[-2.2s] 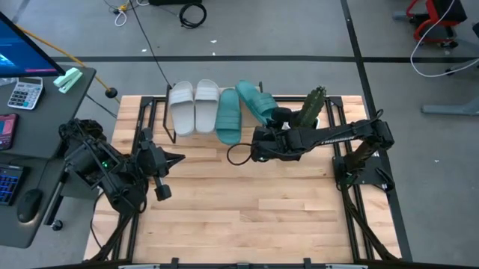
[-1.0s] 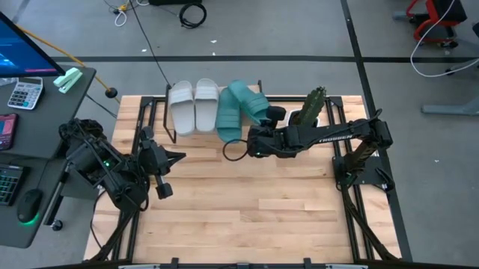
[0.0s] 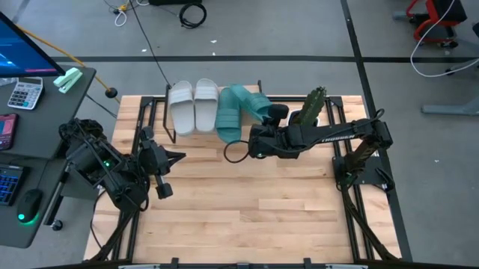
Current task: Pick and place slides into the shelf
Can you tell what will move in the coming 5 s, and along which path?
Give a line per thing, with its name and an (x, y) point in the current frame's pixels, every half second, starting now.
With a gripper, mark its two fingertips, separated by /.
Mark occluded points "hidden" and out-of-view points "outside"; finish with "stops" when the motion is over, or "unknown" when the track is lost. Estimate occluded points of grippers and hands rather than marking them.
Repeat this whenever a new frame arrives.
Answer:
robot's right gripper: (264, 119)/(264, 117) (264, 120)/(265, 118) (261, 132)/(262, 126) (254, 134)/(256, 125) (265, 137)/(265, 127) (269, 133)/(271, 121) (270, 126)/(271, 121) (273, 125)/(274, 123) (263, 129)/(264, 127) (261, 131)/(262, 129) (262, 123)/(263, 121)

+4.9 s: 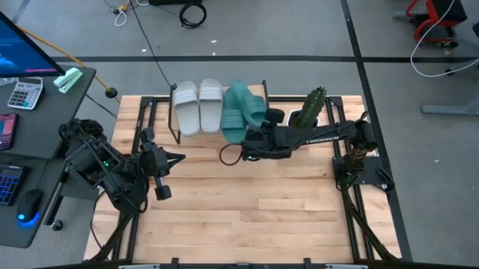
teal slide sandal: (250, 105) (249, 103) (251, 108) (258, 108) (261, 106) (261, 105) (259, 109) (258, 111) stops
robot's left gripper: (185, 156)/(186, 157) (185, 156)/(186, 157) (185, 156)/(186, 157) (185, 156)/(186, 157) (184, 161)/(185, 161) (184, 162)/(184, 163) stops
robot's right gripper: (264, 125)/(265, 123) (265, 119)/(265, 117) (271, 126)/(272, 124) (273, 130)/(274, 128) (275, 125)/(276, 123) (275, 128)/(276, 126) (270, 134)/(273, 130) (262, 140)/(265, 132) (260, 142)/(263, 133) (257, 143)/(259, 134) (254, 146)/(256, 138)

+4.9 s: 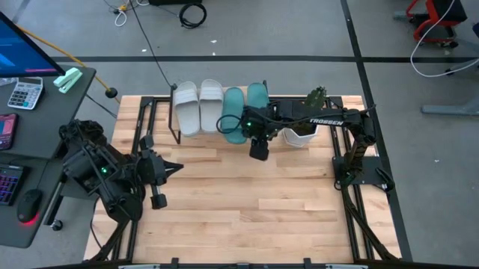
teal slide sandal: (234, 115) (234, 115) (234, 115) (234, 115) (234, 115) (232, 115) (228, 116) (226, 116) stops
robot's left gripper: (184, 166)/(184, 167) (184, 165)/(184, 166) (184, 165)/(184, 166) (184, 165)/(184, 166) (184, 165)/(184, 165) (184, 165)/(184, 165) (184, 165)/(184, 165) (185, 162)/(185, 163) (185, 161)/(186, 163) (195, 155)/(198, 161) (222, 160)/(224, 167)
robot's right gripper: (254, 145)/(257, 136) (251, 146)/(253, 137) (266, 119)/(267, 116) (275, 113)/(275, 112) (266, 114)/(266, 114) (276, 113)/(276, 112) (269, 119)/(269, 119) (263, 118)/(263, 118) (264, 121)/(264, 119) (266, 119)/(267, 112) (265, 114)/(266, 106)

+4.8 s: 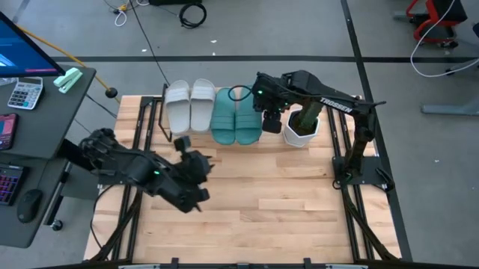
teal slide sandal: (249, 115) (249, 115) (249, 115) (249, 115) (248, 114) (244, 114) (241, 113) (239, 112) (238, 112) (239, 117) (240, 121)
teal slide sandal: (224, 116) (224, 116) (224, 116) (224, 116) (224, 116) (220, 115) (217, 115) stops
robot's left gripper: (210, 156)/(212, 164) (236, 160)/(237, 167) (244, 150)/(247, 160) (244, 144)/(246, 153) (242, 133)/(243, 137) (234, 133)/(234, 135) (231, 134)/(231, 136) (232, 139)/(232, 141) (230, 133)/(229, 135) (234, 139)/(233, 141) (232, 140)/(232, 143)
robot's right gripper: (267, 116)/(269, 108) (267, 114)/(269, 106) (271, 114)/(273, 106) (272, 115)/(274, 108) (279, 132)/(280, 125) (280, 137)/(280, 131) stops

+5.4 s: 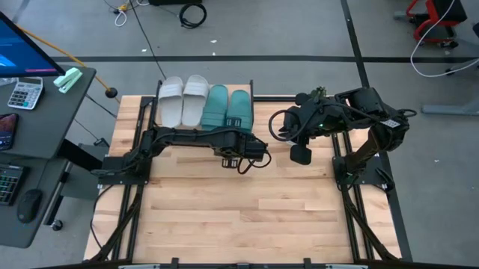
robot's left gripper: (232, 137)/(232, 139) (231, 137)/(232, 142) (231, 135)/(233, 144) (231, 127)/(235, 139) (231, 128)/(235, 139) (230, 126)/(235, 141) (230, 136)/(234, 151) (229, 151)/(234, 163) (240, 165)/(240, 166) (271, 200)/(271, 200) (289, 196)/(288, 196)
robot's right gripper: (280, 136)/(280, 132) (280, 137)/(280, 133) (280, 139)/(280, 135) (280, 140)/(280, 136) (280, 140)/(280, 136) (280, 142)/(280, 137) (280, 142)/(280, 137) (280, 143)/(280, 138) (285, 163)/(285, 162) (297, 173)/(297, 173) (308, 183)/(308, 183)

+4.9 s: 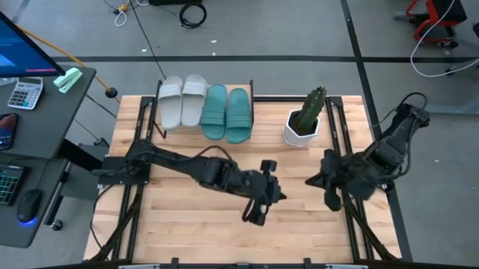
robot's left gripper: (284, 199)/(284, 199) (297, 197)/(297, 197) (270, 180)/(270, 180) (221, 154)/(221, 154) (203, 132)/(203, 132) (187, 134)/(187, 134) (185, 139)/(185, 139) (185, 144)/(185, 144) stops
robot's right gripper: (305, 183)/(305, 183) (310, 182)/(310, 182) (310, 182)/(310, 182) (301, 172)/(301, 172) (291, 160)/(291, 160) (289, 157)/(289, 157) (289, 158)/(289, 158) (289, 158)/(289, 158) (289, 157)/(289, 157) (290, 162)/(290, 162) (276, 141)/(276, 141)

